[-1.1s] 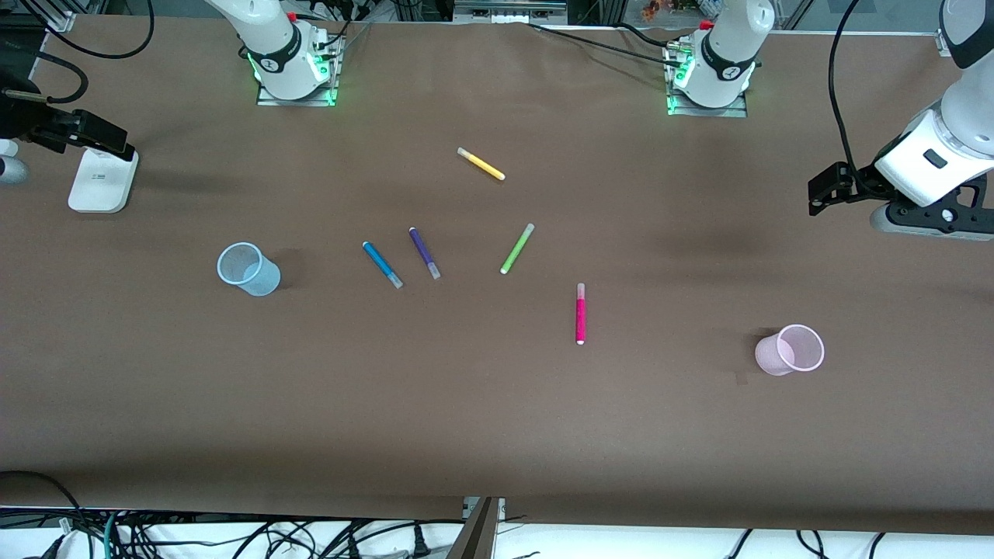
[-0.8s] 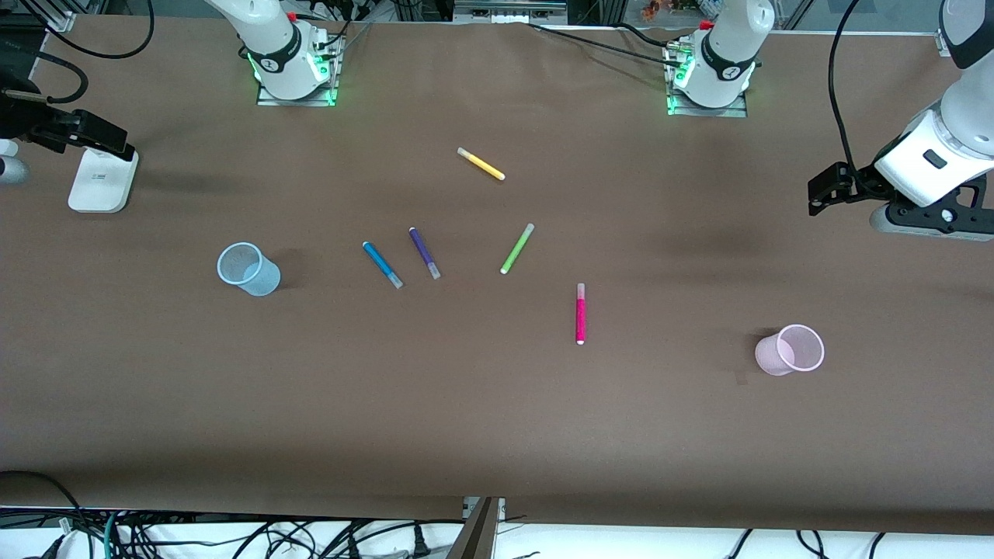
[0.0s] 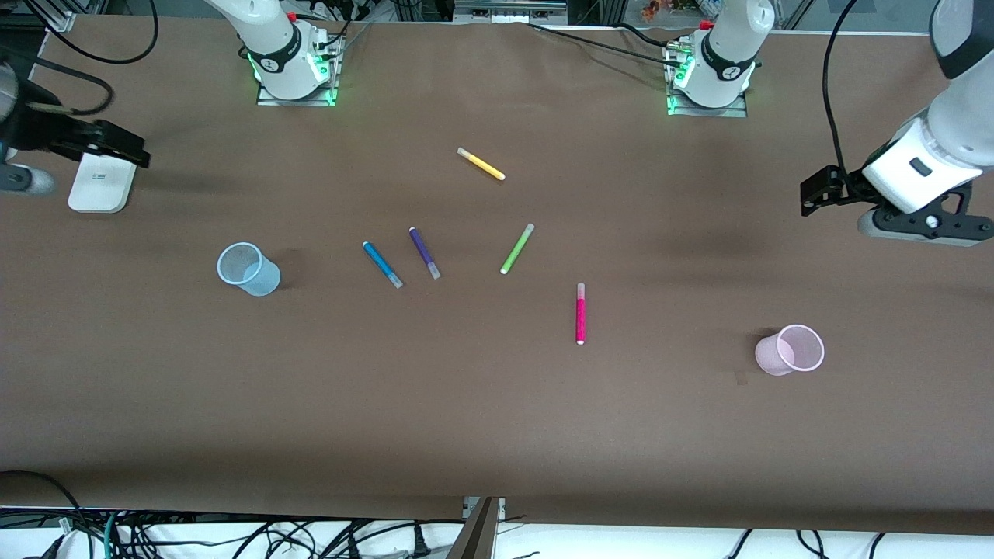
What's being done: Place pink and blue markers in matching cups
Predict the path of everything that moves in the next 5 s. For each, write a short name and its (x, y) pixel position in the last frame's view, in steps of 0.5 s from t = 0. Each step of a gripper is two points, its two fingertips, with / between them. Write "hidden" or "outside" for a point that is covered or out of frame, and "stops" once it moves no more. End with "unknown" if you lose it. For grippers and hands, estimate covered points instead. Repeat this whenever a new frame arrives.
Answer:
blue marker: (382, 264) (382, 264) (382, 264) (382, 264) hidden hidden hidden hidden hidden (248, 247) (247, 252)
pink marker: (581, 314) (581, 314) (581, 314) (581, 314) (581, 314) (588, 314) (596, 314) hidden hidden (809, 345) (801, 351)
robot's left gripper: (805, 210)/(867, 217) (742, 229)/(797, 241) (621, 285)/(668, 296) (565, 299)/(607, 307) (561, 293)/(599, 297) (576, 296)/(585, 297) (617, 292)/(625, 294) (728, 295)/(737, 299) (853, 299)/(861, 306) (856, 309)/(863, 316) (833, 319)/(841, 327)
robot's right gripper: (83, 156)/(145, 162) (189, 212)/(246, 209) (303, 263)/(351, 253) (350, 281)/(391, 268) (367, 283)/(405, 271) (386, 280)/(398, 276) (377, 283)/(384, 280) (320, 270)/(326, 265) (279, 261)/(282, 253) (261, 253)/(262, 244) (261, 256)/(260, 248)

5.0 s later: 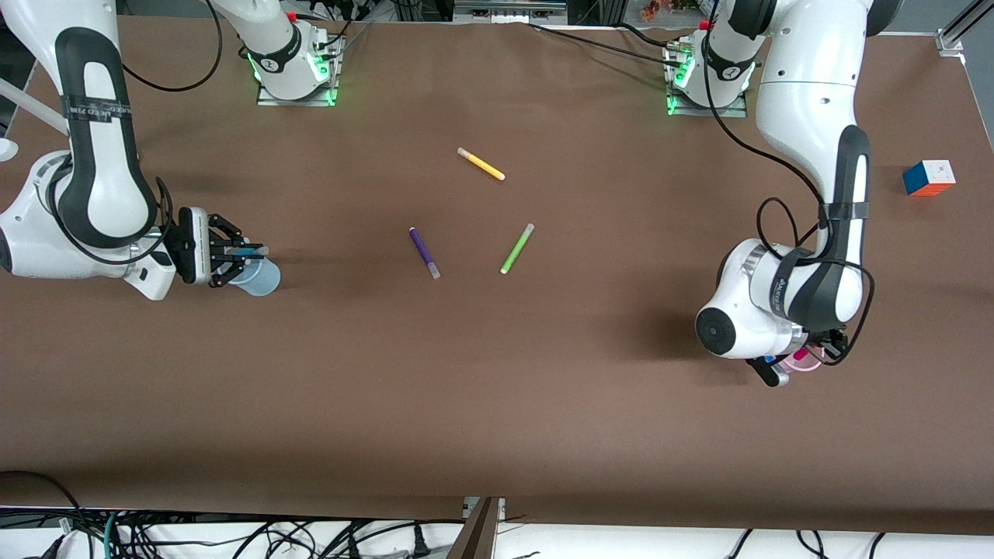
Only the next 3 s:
robot's left gripper: (833, 319)/(841, 327) (799, 308)/(833, 335) (776, 296)/(827, 317) (802, 252)/(860, 271) (824, 234)/(886, 247) (835, 218)/(896, 221) (843, 214)/(905, 218)
robot's right gripper: (261, 256)/(260, 248) (249, 271)/(249, 242) (200, 276)/(220, 235) (187, 253)/(227, 237) (147, 211)/(203, 210) (79, 157)/(141, 160) (84, 153)/(145, 160)

